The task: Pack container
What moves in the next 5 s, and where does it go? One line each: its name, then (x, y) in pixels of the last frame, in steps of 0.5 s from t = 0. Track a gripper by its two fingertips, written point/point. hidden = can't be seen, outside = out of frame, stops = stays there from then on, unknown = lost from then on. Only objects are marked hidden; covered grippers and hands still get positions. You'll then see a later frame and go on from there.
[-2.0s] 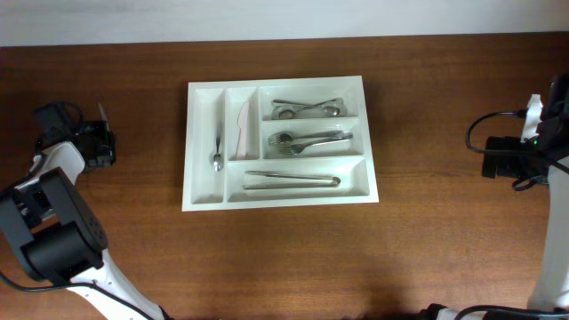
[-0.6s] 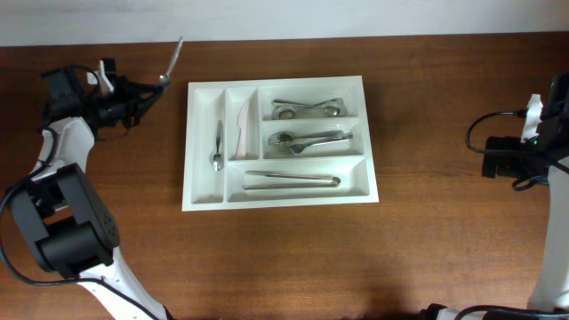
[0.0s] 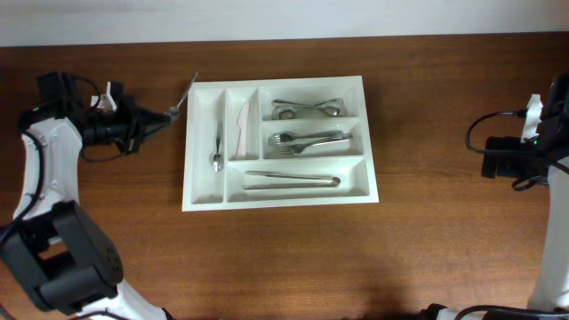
small metal teaspoon: (182, 97) (174, 125) (207, 126) (206, 129) (204, 132) (204, 138) (205, 145) (206, 153) stops
robot's left gripper: (169, 119)/(169, 119) (162, 143)/(163, 142) (198, 142)/(198, 141) (190, 143)/(190, 142) (202, 142)/(203, 140) (200, 142)/(201, 139) (193, 122)/(204, 104) (152, 54)/(197, 44) (89, 119)/(154, 114) (93, 170)/(161, 166) (119, 235)/(181, 229)

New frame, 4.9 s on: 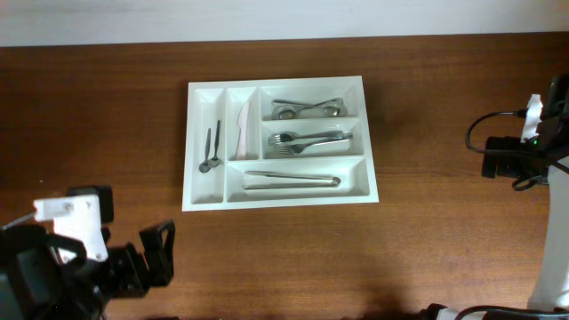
robot's left gripper: (118, 227)/(179, 219) (118, 299)/(185, 302) (130, 296)/(195, 306) (130, 255)/(195, 273) (134, 231)/(198, 249) (147, 201)/(203, 217) (135, 200)/(189, 202) (137, 198)/(187, 196) (140, 200)/(188, 198) (143, 203)/(191, 201) (146, 203)/(193, 202)

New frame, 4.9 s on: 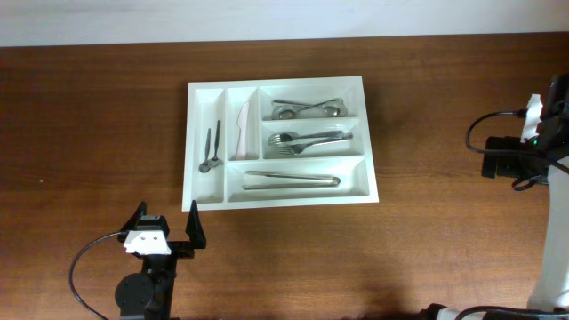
robot's right gripper: (493, 166)/(549, 174) (493, 166)/(549, 174) (493, 166)/(549, 174) (493, 166)/(549, 174) (493, 166)/(549, 174) (493, 165)/(549, 174) (511, 111)/outside (499, 115)/outside (479, 179)/(553, 182) (451, 184)/(519, 182) (435, 181)/(497, 178)

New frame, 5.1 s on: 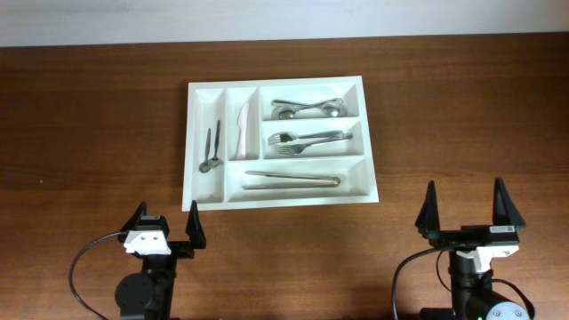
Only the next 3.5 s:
robot's right gripper: (434, 181)/(496, 178) (430, 181)/(491, 179) (426, 182)/(484, 180) (410, 188)/(462, 184) (404, 196)/(452, 192) stops

